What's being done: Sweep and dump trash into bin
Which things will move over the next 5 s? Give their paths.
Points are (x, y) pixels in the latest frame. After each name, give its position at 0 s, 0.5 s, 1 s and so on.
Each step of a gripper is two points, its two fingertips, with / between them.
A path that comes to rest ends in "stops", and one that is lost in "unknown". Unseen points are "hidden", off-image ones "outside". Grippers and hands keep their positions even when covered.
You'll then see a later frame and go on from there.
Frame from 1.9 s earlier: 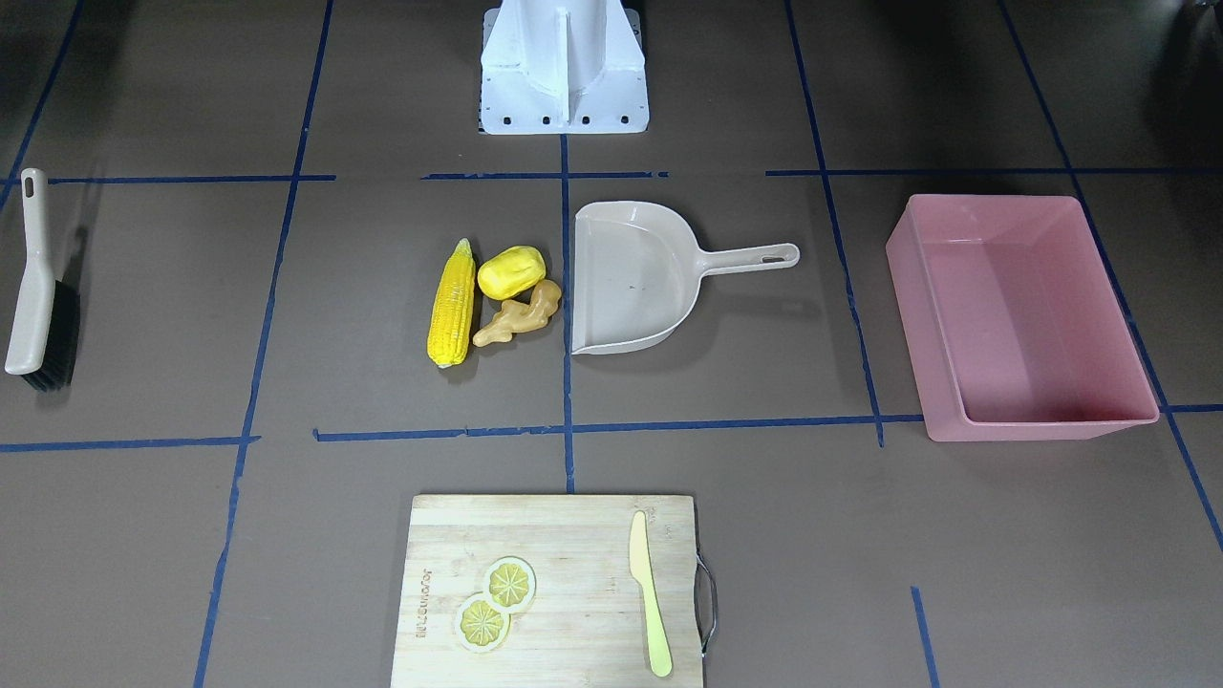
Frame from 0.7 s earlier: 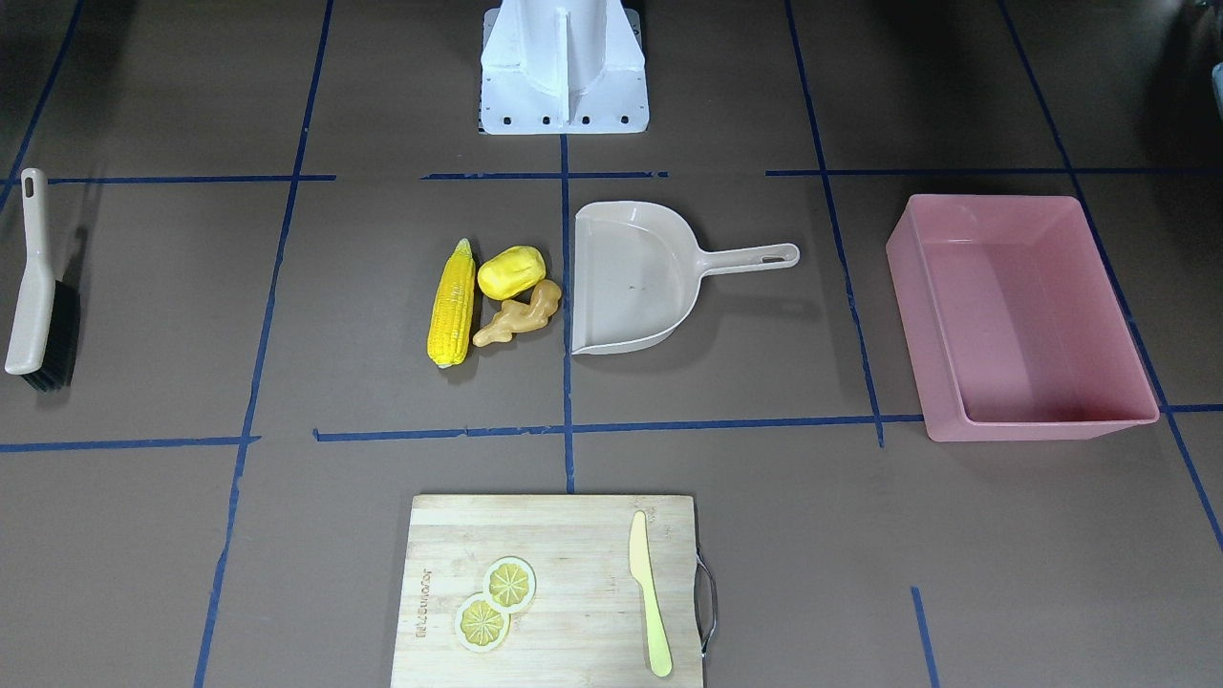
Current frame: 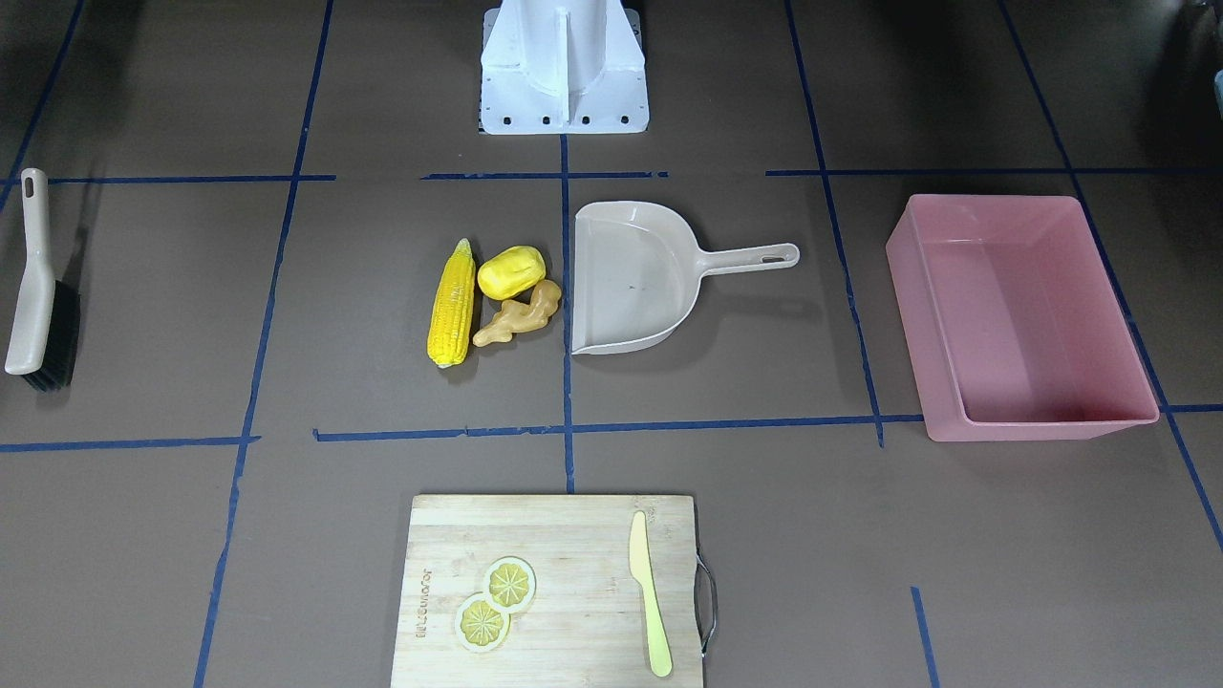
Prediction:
white hand brush with black bristles: (38, 294) (38, 294) (38, 294) (38, 294) (48, 299) (57, 305) (66, 310) (72, 316) (78, 323) stops
robot's left gripper: outside outside outside outside outside outside (1211, 347)/(1128, 305) (993, 376)/(932, 313) (808, 324)/(774, 257) (746, 294)/(730, 230) (713, 289)/(703, 231)
robot's right gripper: outside outside (26, 242)/outside (72, 246)/(3, 256) (58, 256)/(38, 259) (70, 261)/(51, 264) (85, 273)/(66, 276) (91, 278)/(71, 282) stops

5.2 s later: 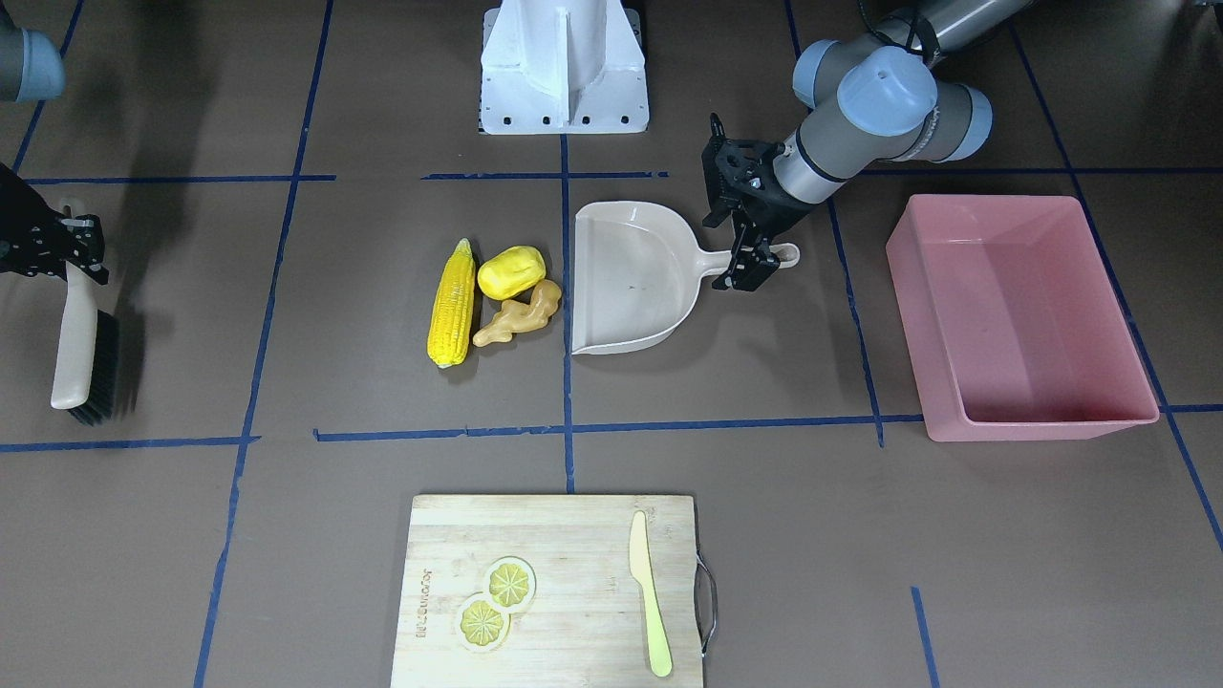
white hand brush with black bristles: (82, 327) (82, 327) (82, 327) (82, 327) (82, 327) (84, 327) (85, 324) (137, 306) (226, 281) (315, 265) (384, 261)
white plastic dustpan: (654, 275) (654, 275) (654, 274) (657, 278) (664, 289) (676, 298) (668, 302) (658, 301) stops
robot's left gripper: (711, 288)/(702, 231) (711, 285)/(703, 229) (713, 283)/(706, 228) (710, 279)/(704, 240) (724, 286)/(720, 266) (745, 300)/(740, 280) (729, 302)/(725, 281) (720, 300)/(717, 279) stops
robot's right gripper: (97, 284)/(77, 288) (96, 284)/(76, 288) (96, 284)/(77, 288) (97, 283)/(77, 287) (97, 283)/(78, 287) (98, 282)/(79, 286) (100, 281)/(80, 285) (147, 264)/(129, 267) (248, 239)/(231, 241) (336, 225)/(319, 226) (408, 228)/(391, 229)

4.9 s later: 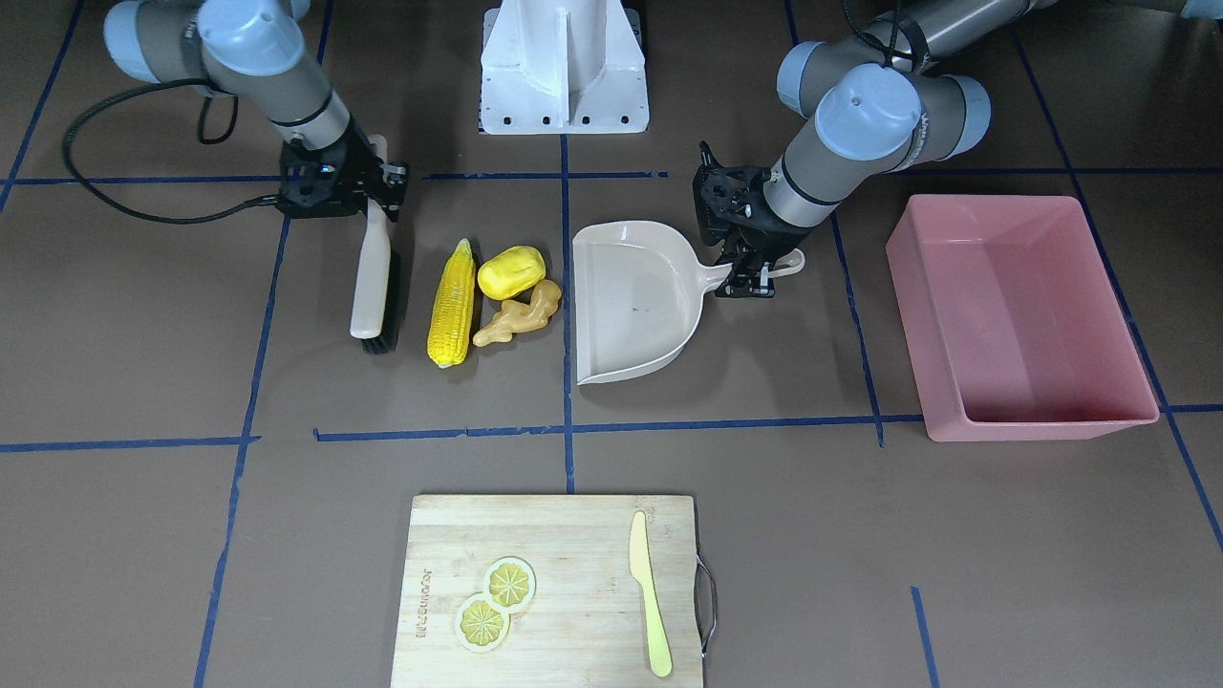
white hand brush with black bristles: (376, 260) (406, 263) (435, 265) (464, 268) (490, 268) (514, 267) (537, 266) (558, 265) (571, 262) stops
yellow corn cob: (451, 306) (467, 306) (483, 306) (500, 306) (525, 305) (549, 303) (572, 301) (595, 298) (608, 297) stops
yellow lemon-like lump: (510, 271) (519, 271) (528, 270) (539, 268) (559, 262) (580, 258) (604, 257) (627, 256) (637, 254) stops
tan ginger root: (520, 313) (530, 316) (540, 318) (553, 320) (574, 325) (595, 328) (618, 327) (641, 325) (652, 319) (663, 313) (661, 313)
robot's right gripper: (392, 225)/(375, 226) (442, 236)/(425, 237) (459, 233)/(442, 234) (481, 236)/(465, 237) (502, 237)/(486, 239) (531, 239)/(515, 241) (552, 239)/(535, 241) (572, 239)/(555, 241) (588, 237)/(571, 240) (597, 234)/(580, 237) (598, 230)/(581, 233)

